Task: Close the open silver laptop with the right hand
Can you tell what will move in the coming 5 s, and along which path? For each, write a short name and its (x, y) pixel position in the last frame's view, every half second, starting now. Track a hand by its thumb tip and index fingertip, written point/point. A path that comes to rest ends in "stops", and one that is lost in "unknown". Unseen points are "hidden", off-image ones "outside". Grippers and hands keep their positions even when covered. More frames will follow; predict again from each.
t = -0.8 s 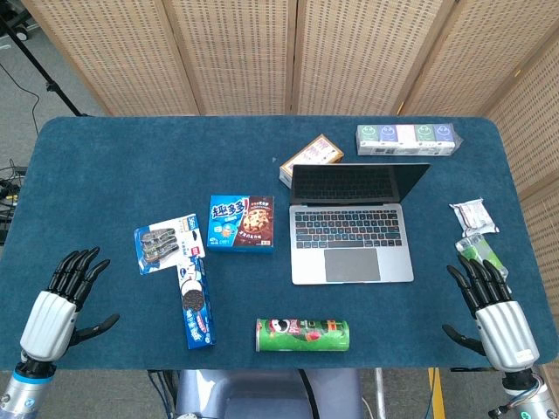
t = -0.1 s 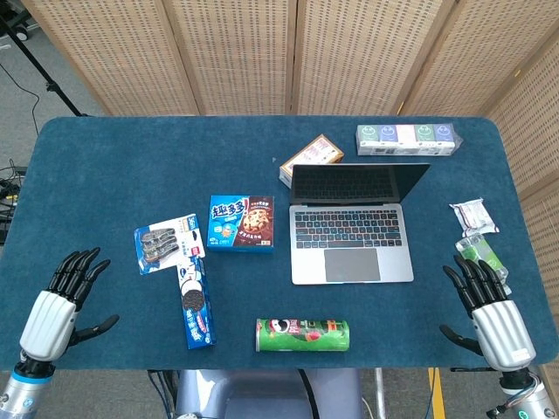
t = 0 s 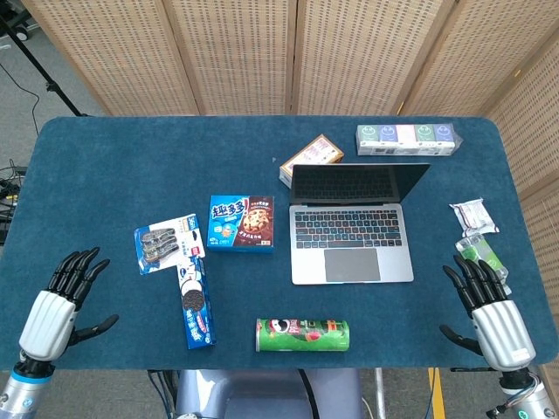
left robot hand: (118, 316)/(108, 260) (124, 319)/(121, 264) (127, 321)/(125, 265) (127, 321)/(125, 265) (130, 323)/(129, 268) (132, 325)/(132, 270) (134, 328)/(136, 272) (135, 329)/(138, 273) (137, 330)/(140, 274) (138, 332)/(142, 276) (139, 333)/(144, 277)
right robot hand: (440, 326)/(444, 267) (432, 322)/(432, 263) (394, 307)/(382, 248) (359, 267)/(339, 208) (353, 231)/(335, 170) (344, 220)/(325, 160) (343, 214)/(323, 155) (344, 214)/(327, 161) (346, 215)/(331, 168) (348, 218)/(335, 170) (351, 224)/(339, 178)

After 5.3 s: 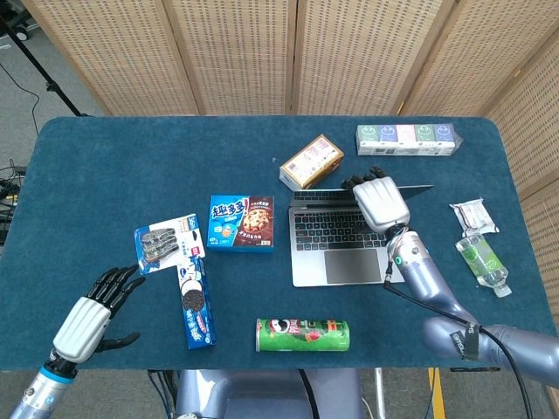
right robot hand: (353, 229)/(342, 184) (358, 237)/(347, 193) (364, 249)/(349, 205) (369, 260)/(359, 218) (378, 271)/(369, 231) (382, 279)/(374, 240) (383, 286)/(376, 248) (385, 292)/(376, 256) (383, 296)/(374, 259) (384, 288)/(375, 247) (390, 285)/(384, 239)

